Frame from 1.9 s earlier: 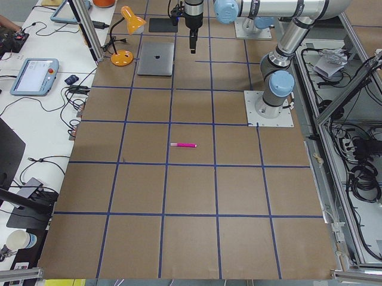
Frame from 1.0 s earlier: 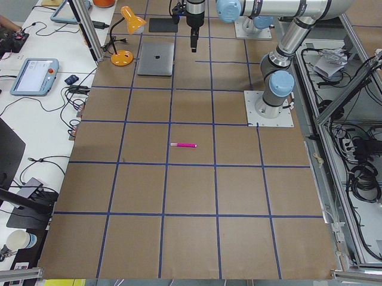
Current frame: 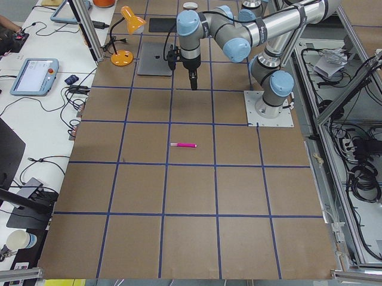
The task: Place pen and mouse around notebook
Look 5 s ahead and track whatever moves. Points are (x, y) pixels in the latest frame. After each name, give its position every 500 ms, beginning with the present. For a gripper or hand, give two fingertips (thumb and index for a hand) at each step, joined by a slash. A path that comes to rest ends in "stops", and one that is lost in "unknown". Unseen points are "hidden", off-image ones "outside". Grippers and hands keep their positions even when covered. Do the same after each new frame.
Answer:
pink pen: (183, 145) (183, 145) (183, 145) (183, 145) (183, 145) (183, 145) (182, 145) (178, 139) (176, 119) (173, 99) (173, 83)
white computer mouse: (190, 5) (190, 5) (190, 5) (190, 5) (190, 5) hidden hidden (162, 13) (162, 17) (163, 21) (163, 23)
right gripper: (194, 90)/(194, 83) (192, 119)/(192, 112) (190, 141)/(190, 133) (187, 147)/(187, 139) (184, 153)/(184, 144) (184, 150)/(184, 145) (183, 149)/(183, 144) (180, 142)/(179, 138) (178, 121)/(177, 117) (177, 100)/(175, 97) (176, 83)/(174, 81)
left gripper: outside outside (191, 5)/(191, 0) (191, 7)/(191, 2) (190, 8)/(190, 3) outside outside (162, 17)/(162, 11) (162, 19)/(162, 13) (162, 21)/(162, 15) (162, 22)/(162, 16)

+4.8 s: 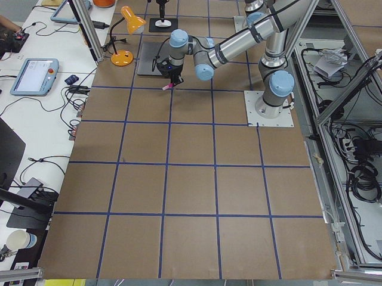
pink pen: (172, 85) (175, 78) (179, 70) (182, 62) (184, 62) stops
right gripper: (175, 86)/(173, 83) (178, 77)/(176, 76) (181, 69)/(179, 68) (184, 61)/(182, 60) (186, 60)/(183, 59) (187, 59)/(184, 59) (189, 59)/(184, 58) (187, 61)/(182, 61) (185, 64)/(180, 65) (186, 63)/(182, 62) (188, 57)/(186, 54)
human hand: (22, 30)/(21, 33) (22, 30)/(21, 33) (22, 30)/(21, 33) (22, 30)/(21, 33) (22, 28)/(22, 29) (22, 25)/(24, 25) (23, 23)/(26, 20) stops

